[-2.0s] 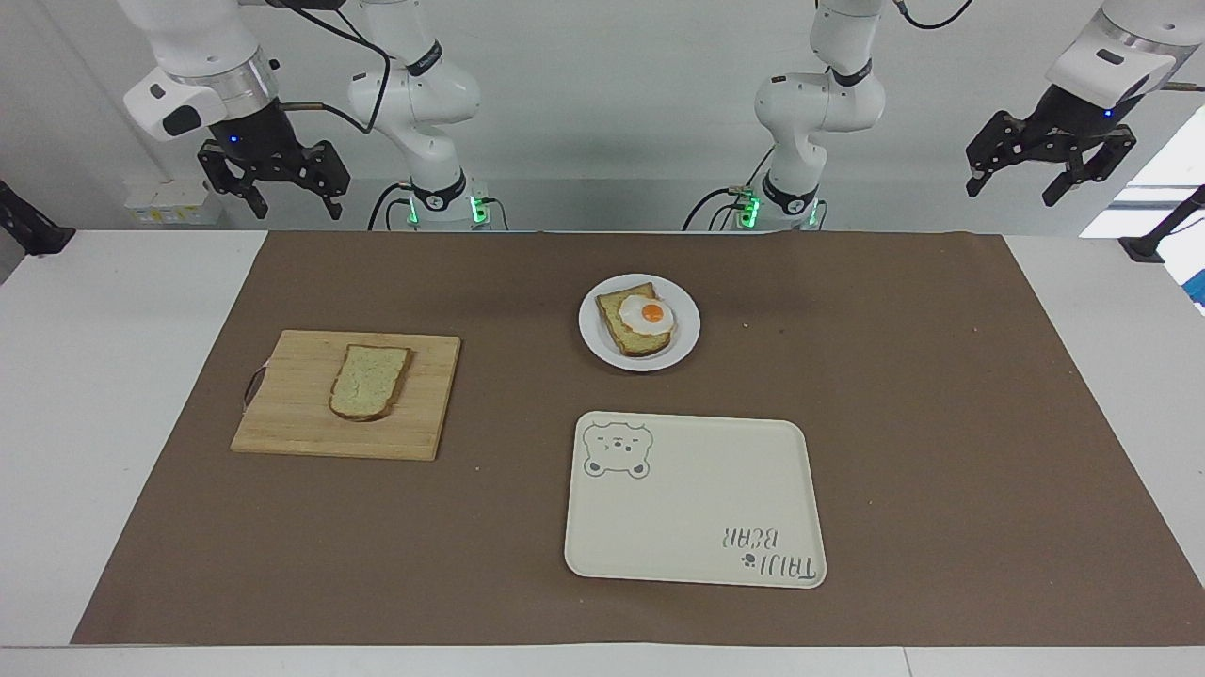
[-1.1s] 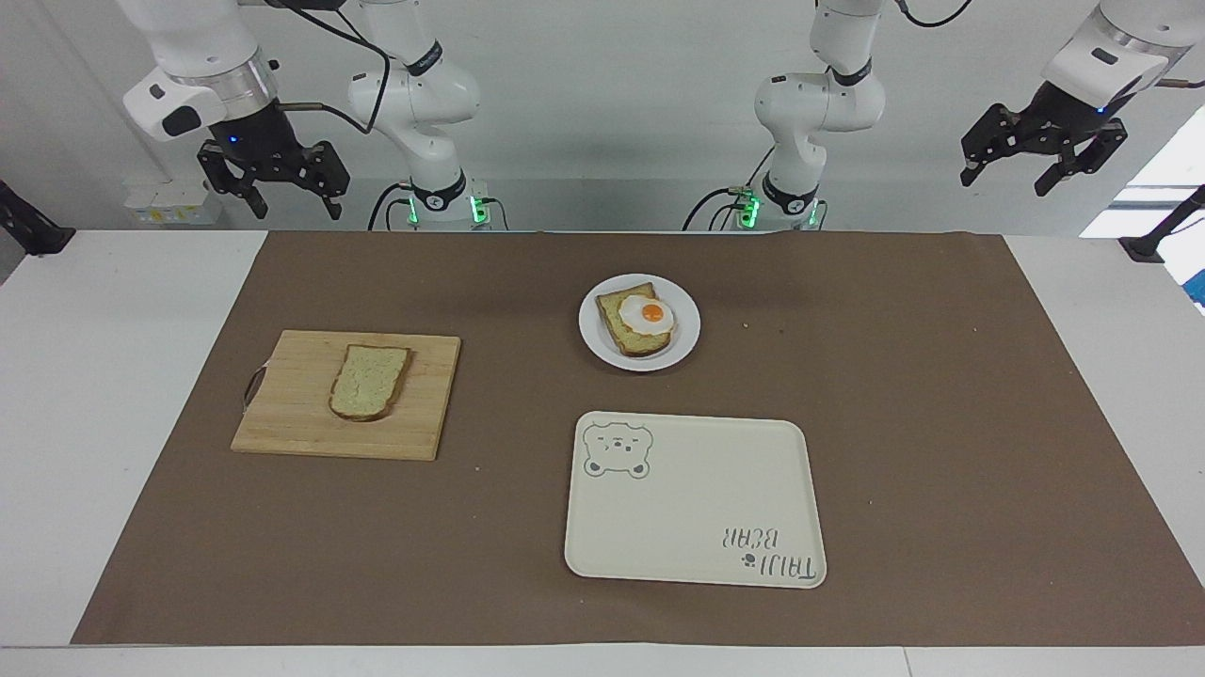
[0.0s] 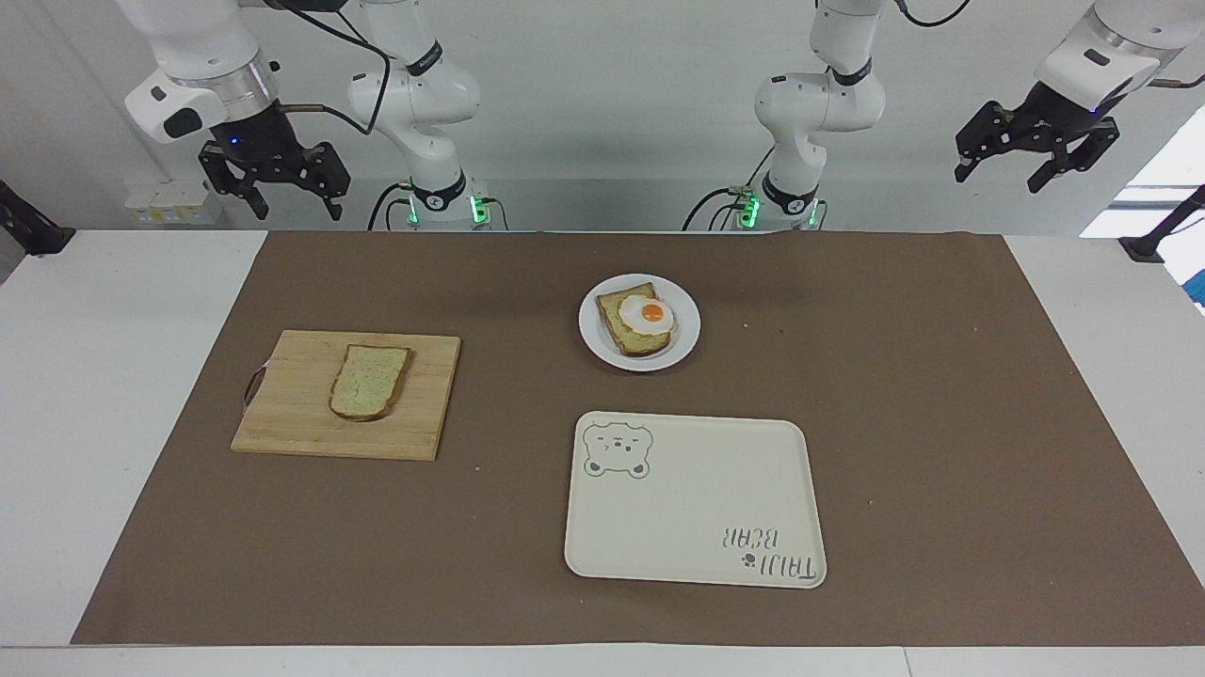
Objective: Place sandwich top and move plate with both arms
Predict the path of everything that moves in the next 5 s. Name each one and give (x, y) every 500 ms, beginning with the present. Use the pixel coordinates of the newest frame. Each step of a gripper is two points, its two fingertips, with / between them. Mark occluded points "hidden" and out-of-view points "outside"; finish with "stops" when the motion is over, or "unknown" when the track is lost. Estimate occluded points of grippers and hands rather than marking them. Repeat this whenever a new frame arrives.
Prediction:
robot's right gripper: (266, 214)/(335, 215) (267, 214)/(335, 215) (267, 214)/(335, 215) (267, 214)/(336, 215) (267, 215)/(336, 216) (268, 215)/(336, 216) (268, 215)/(336, 216) (266, 217)/(335, 218) (268, 246)/(337, 247) (290, 302)/(355, 302) (284, 351)/(344, 353)

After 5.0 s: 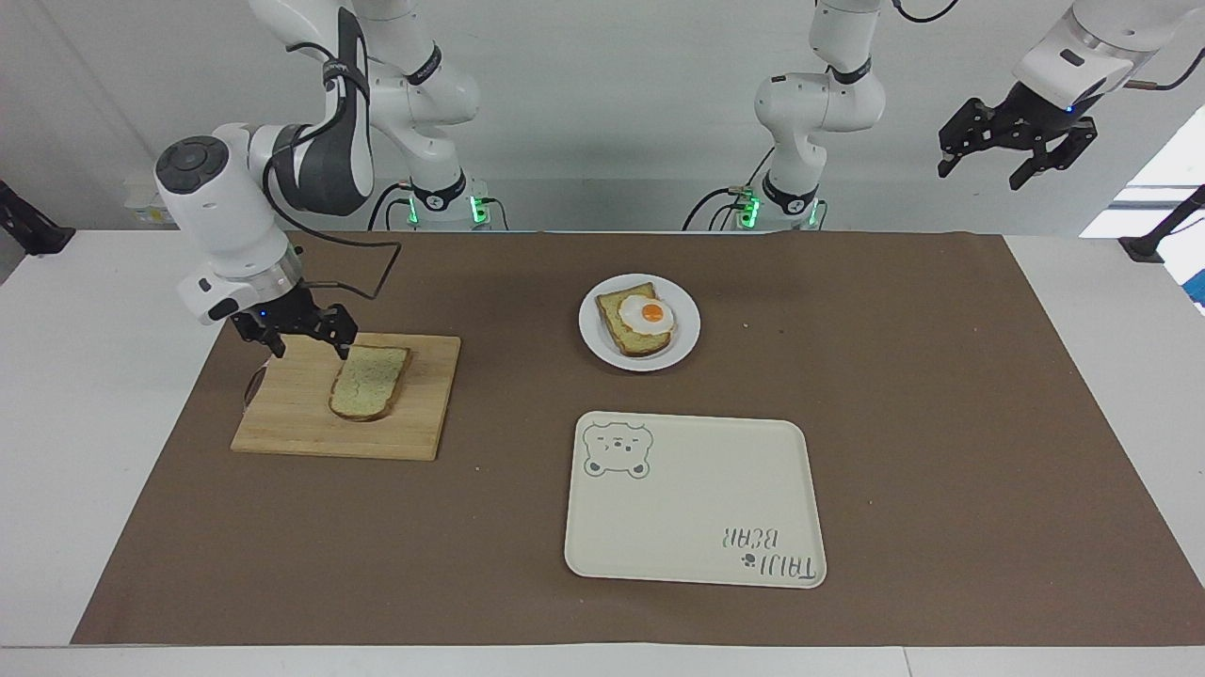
plain bread slice: (371, 382) (371, 382) (371, 382) (371, 382) (371, 382) (372, 382) (374, 380) (378, 366) (382, 338) (401, 316) (483, 309)
robot's right gripper: (283, 353)/(342, 355) (291, 363)/(342, 361) (309, 374)/(357, 369) (318, 378)/(364, 373) (332, 378)/(362, 375) (344, 378)/(354, 378) (349, 379)/(353, 379) (351, 359)/(355, 358) (350, 331)/(354, 330) (372, 314)/(376, 312) (458, 308)/(462, 307)

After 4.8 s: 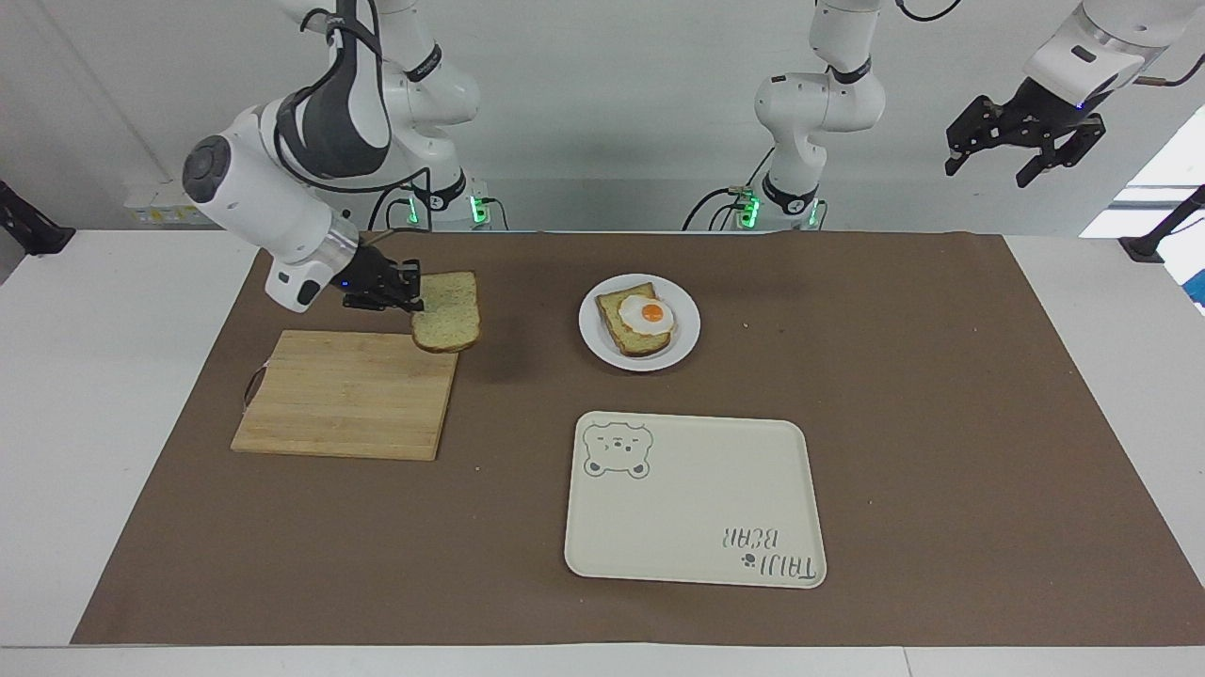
plain bread slice: (446, 310) (524, 306) (576, 291) (620, 281) (645, 289) (652, 303) (651, 313) stops
robot's left gripper: (954, 170)/(1021, 179) (954, 170)/(1021, 179) (954, 170)/(1021, 179) (954, 170)/(1021, 179) (954, 170)/(1021, 179) (954, 170)/(1021, 179) (954, 169)/(1021, 179) (953, 169)/(1020, 179) (935, 171)/(1001, 184) (868, 190)/(927, 210) (818, 212)/(874, 234)
robot's right gripper: (416, 310)/(421, 308) (495, 304)/(499, 303) (558, 284)/(563, 283) (588, 274)/(592, 273) (623, 289)/(627, 288) (626, 295)/(630, 294) (626, 310)/(630, 310) (608, 321)/(633, 316) (576, 338)/(623, 326) (536, 343)/(588, 333) (492, 328)/(547, 321)

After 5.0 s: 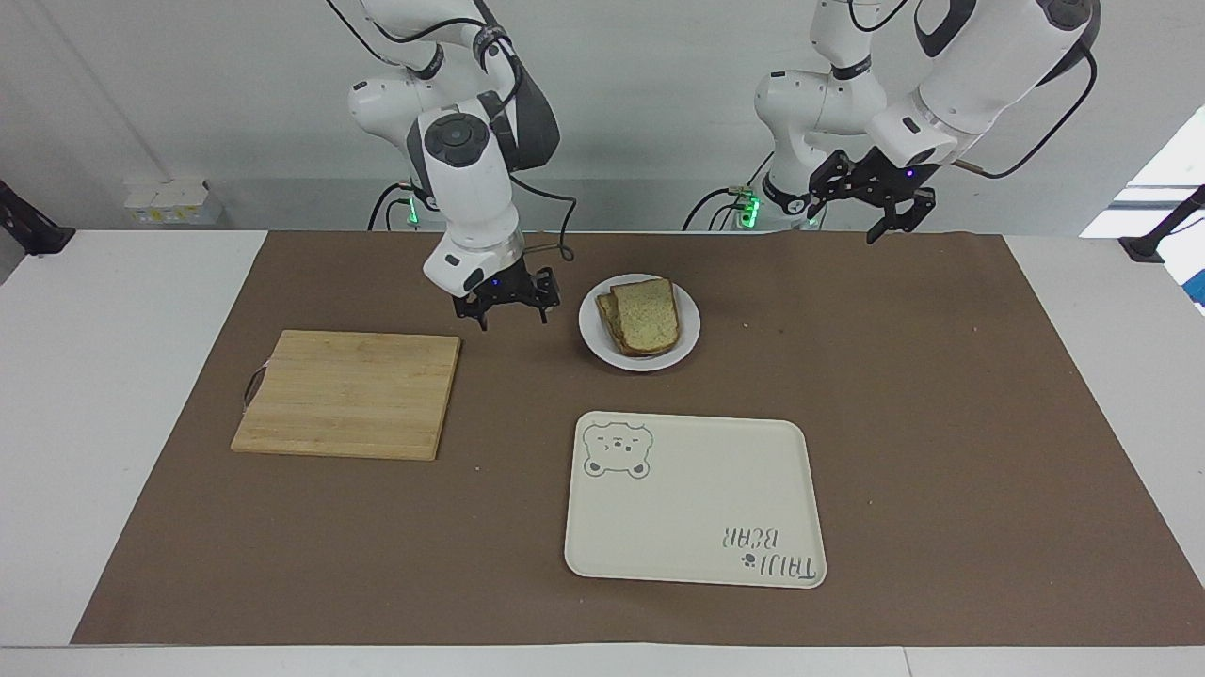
plain bread slice: (646, 316) (646, 316) (646, 316) (646, 316) (646, 316) (646, 316) (644, 315) (639, 312) (638, 309) (676, 328) (724, 381)
round white plate: (640, 322) (640, 322) (640, 322) (640, 322) (640, 322) (640, 322) (638, 322) (632, 320) (633, 317) (671, 336) (719, 390)
egg-topped bread slice: (635, 320) (635, 320) (635, 320) (635, 320) (635, 320) (635, 320) (633, 320) (628, 318) (628, 315) (667, 334) (713, 386)
robot's left gripper: (815, 215)/(870, 237) (771, 263)/(820, 284) (727, 291)/(772, 311) (698, 306)/(735, 324) (688, 317)/(714, 335) (687, 322)/(706, 335) (684, 322)/(700, 332) (677, 320)/(683, 324) (676, 316)/(679, 318) (721, 330)/(723, 331) (787, 390)/(789, 392)
robot's right gripper: (488, 327)/(543, 320) (434, 298)/(491, 297) (369, 277)/(426, 281) (322, 269)/(384, 275) (298, 240)/(364, 245) (276, 206)/(345, 210) (282, 200)/(351, 201) (270, 202)/(341, 200) stops

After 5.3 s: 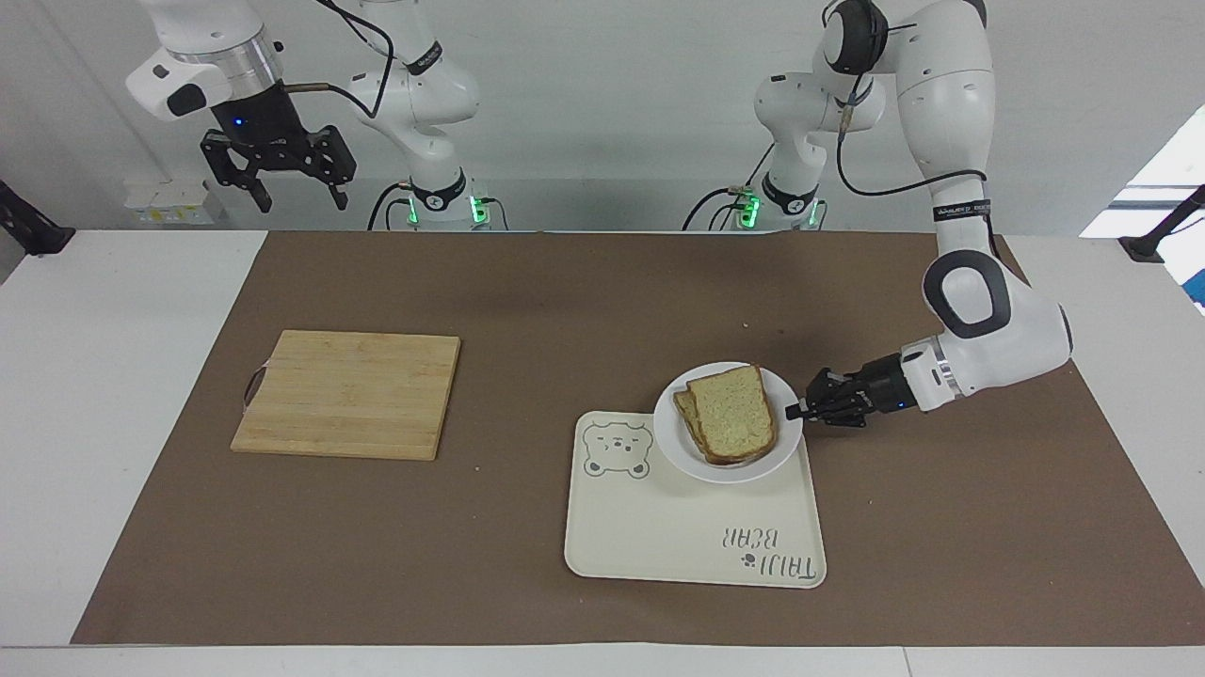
plain bread slice: (732, 414) (731, 442) (716, 461) (697, 468) stops
round white plate: (727, 423) (726, 452) (710, 470) (692, 477) stops
egg-topped bread slice: (721, 419) (720, 450) (704, 468) (686, 475) stops
robot's left gripper: (791, 415)/(792, 417) (805, 448)/(807, 449) (777, 463)/(778, 464) (749, 468)/(750, 469) (751, 470)/(753, 472) (775, 469)/(809, 487) (874, 412)/(939, 435) (955, 314)/(1035, 331) (980, 217)/(1061, 232) (968, 181)/(1044, 188) (963, 172)/(1035, 179)

